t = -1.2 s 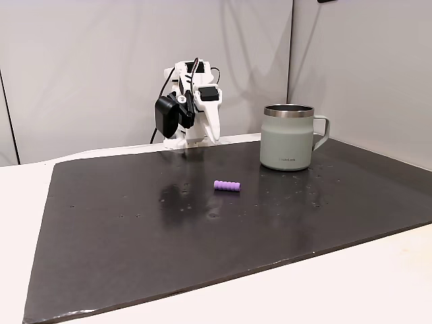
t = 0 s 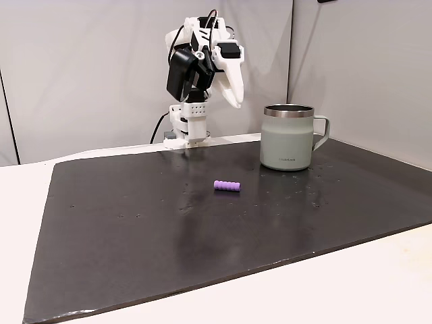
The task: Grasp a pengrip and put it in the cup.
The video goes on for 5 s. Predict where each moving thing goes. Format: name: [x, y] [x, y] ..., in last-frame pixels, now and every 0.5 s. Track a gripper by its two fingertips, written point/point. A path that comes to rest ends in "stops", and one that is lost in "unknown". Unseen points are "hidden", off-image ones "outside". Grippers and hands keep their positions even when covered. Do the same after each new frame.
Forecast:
purple pen grip: [227, 186] [227, 186] [227, 186] [227, 186] [227, 184] [227, 178] [227, 172] [242, 147] [267, 110] [281, 87] hidden
white robot gripper: [240, 103]/[238, 108] [233, 134]/[231, 134] [226, 161]/[224, 157] [220, 175]/[219, 170] [223, 185]/[222, 180] [222, 181]/[221, 177] [221, 177]/[221, 174] [237, 152]/[236, 150] [264, 113]/[260, 112] [284, 92]/[276, 92] [292, 97]/[277, 98]

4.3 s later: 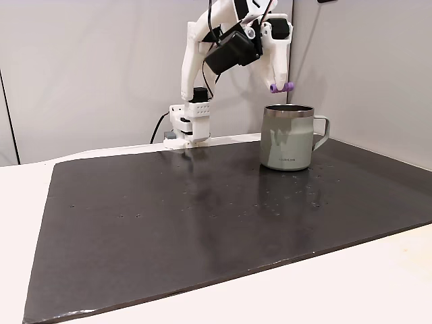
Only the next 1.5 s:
white robot gripper: [280, 90]/[275, 90] [289, 95]/[277, 95] [297, 100]/[278, 101] [306, 105]/[279, 107]

